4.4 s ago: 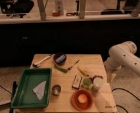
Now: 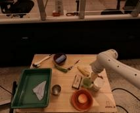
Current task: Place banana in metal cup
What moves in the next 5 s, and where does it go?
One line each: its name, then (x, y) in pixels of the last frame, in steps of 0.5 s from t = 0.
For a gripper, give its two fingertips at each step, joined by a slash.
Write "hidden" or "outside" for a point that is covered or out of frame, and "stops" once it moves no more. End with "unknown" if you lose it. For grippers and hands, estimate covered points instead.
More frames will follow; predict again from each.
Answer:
yellow banana: (83, 71) (83, 71) (83, 71) (83, 71) (83, 71) (83, 71) (83, 71) (83, 72) (83, 72) (82, 72) (81, 69)
robot's right gripper: (92, 81)/(90, 67) (90, 79)/(88, 64) (87, 77)/(86, 64) (85, 75)/(85, 62) (84, 74)/(85, 62) (85, 75)/(86, 64) (85, 76)/(86, 65) (84, 77)/(84, 66) (84, 78)/(84, 67) (83, 75)/(83, 70) (81, 71)/(81, 70)

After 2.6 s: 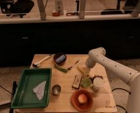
yellow banana: (83, 71) (83, 71) (83, 72) (83, 72) (82, 71) (81, 69) (80, 67) (79, 68) (78, 70) (77, 72) (76, 73)
robot's right gripper: (85, 76)/(86, 64) (85, 76)/(86, 65) (84, 77)/(84, 66) (84, 77)/(84, 67) (83, 74)/(82, 70) (81, 70)/(81, 70) (80, 68)/(80, 67) (80, 69)/(79, 68) (80, 71)/(79, 68) (80, 71)/(79, 70) (79, 72)/(78, 71)

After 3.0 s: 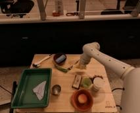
yellow banana: (80, 67) (79, 68) (78, 70) (77, 72) (76, 73) (75, 75) (74, 76) (73, 78) (72, 79) (71, 81) (70, 82)
robot's right gripper: (80, 68)/(80, 67) (80, 69)/(79, 68) (80, 71)/(79, 68) (80, 71)/(79, 70) (79, 72)/(78, 71) (78, 74)/(78, 73) (78, 76)/(77, 75) (79, 78)/(78, 77) (80, 80)/(79, 78) (80, 81)/(79, 79) (72, 83)/(71, 81)

